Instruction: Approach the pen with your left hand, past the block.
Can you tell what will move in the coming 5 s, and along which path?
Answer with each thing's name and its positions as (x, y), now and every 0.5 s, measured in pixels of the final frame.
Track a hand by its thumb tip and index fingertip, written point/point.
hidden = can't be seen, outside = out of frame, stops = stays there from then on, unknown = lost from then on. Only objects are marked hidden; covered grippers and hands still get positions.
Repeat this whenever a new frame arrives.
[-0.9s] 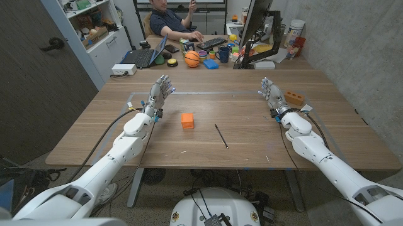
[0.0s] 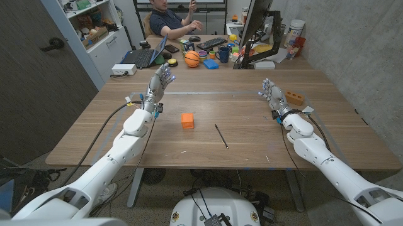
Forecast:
left robot hand: (174, 78)/(167, 64) (176, 62)/(171, 46) (184, 50)/(183, 33) (200, 57)/(200, 38) (216, 64)/(217, 43) (227, 74)/(230, 51) (232, 87)/(236, 62) (234, 97)/(238, 73) (234, 106)/(239, 82) (233, 115)/(241, 91) (232, 122)/(242, 100)
human hand on the left: (196, 27)/(201, 30) outside (162, 3)/(159, 0) (162, 4)/(158, 0) (161, 6)/(157, 1) (161, 6)/(157, 1) (161, 6)/(157, 1) (160, 6)/(155, 1) (159, 7)/(154, 2) (160, 8)/(156, 5) (161, 8)/(158, 6)

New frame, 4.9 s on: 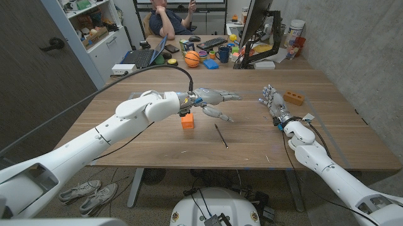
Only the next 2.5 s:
left robot hand: (233, 121)/(242, 99) (230, 127)/(241, 105) (228, 132)/(239, 110) (225, 136)/(237, 115) (222, 141)/(236, 120) (219, 141)/(233, 120)
human hand on the left: (161, 9)/(157, 7) (164, 6)/(161, 4) (174, 6)/(172, 4) (183, 7)/(184, 4) (192, 8)/(195, 4) (198, 32)/(202, 36)

